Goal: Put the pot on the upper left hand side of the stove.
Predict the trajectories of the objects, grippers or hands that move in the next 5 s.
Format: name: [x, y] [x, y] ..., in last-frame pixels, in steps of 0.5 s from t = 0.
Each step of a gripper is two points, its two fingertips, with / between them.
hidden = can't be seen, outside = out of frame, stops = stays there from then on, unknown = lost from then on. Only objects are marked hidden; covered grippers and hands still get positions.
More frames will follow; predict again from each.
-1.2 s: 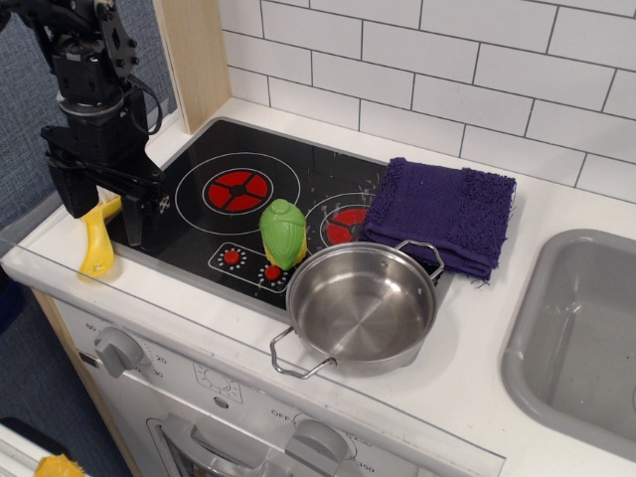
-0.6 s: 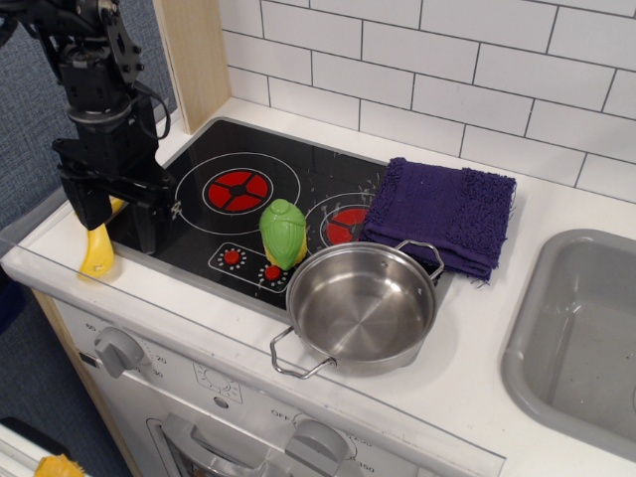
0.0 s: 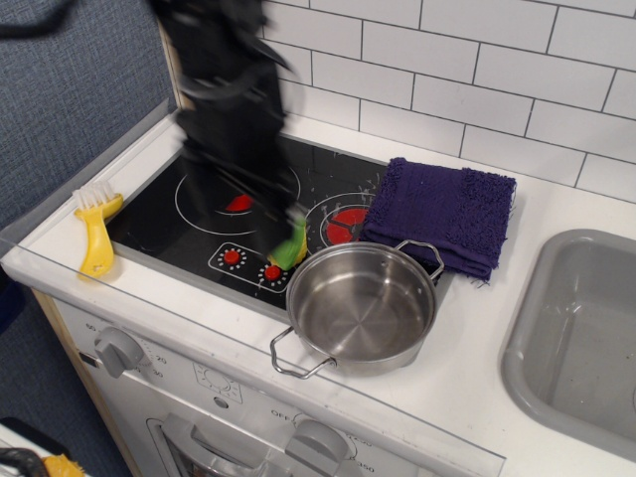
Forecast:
steel pot: [361, 309] [361, 309] [361, 309] [362, 309] [360, 314] [340, 282] [288, 176] [244, 108] [230, 117] [217, 135] [220, 147]
black robot gripper: [206, 216]/[266, 250] [293, 266]/[358, 315] [381, 317]/[450, 380] [388, 344]/[437, 386] [392, 361]/[415, 384] [391, 322]/[405, 339] [347, 198]/[362, 211] [292, 125]/[308, 135] [271, 136]/[285, 145] [252, 157]/[269, 167] [237, 151]/[283, 168]

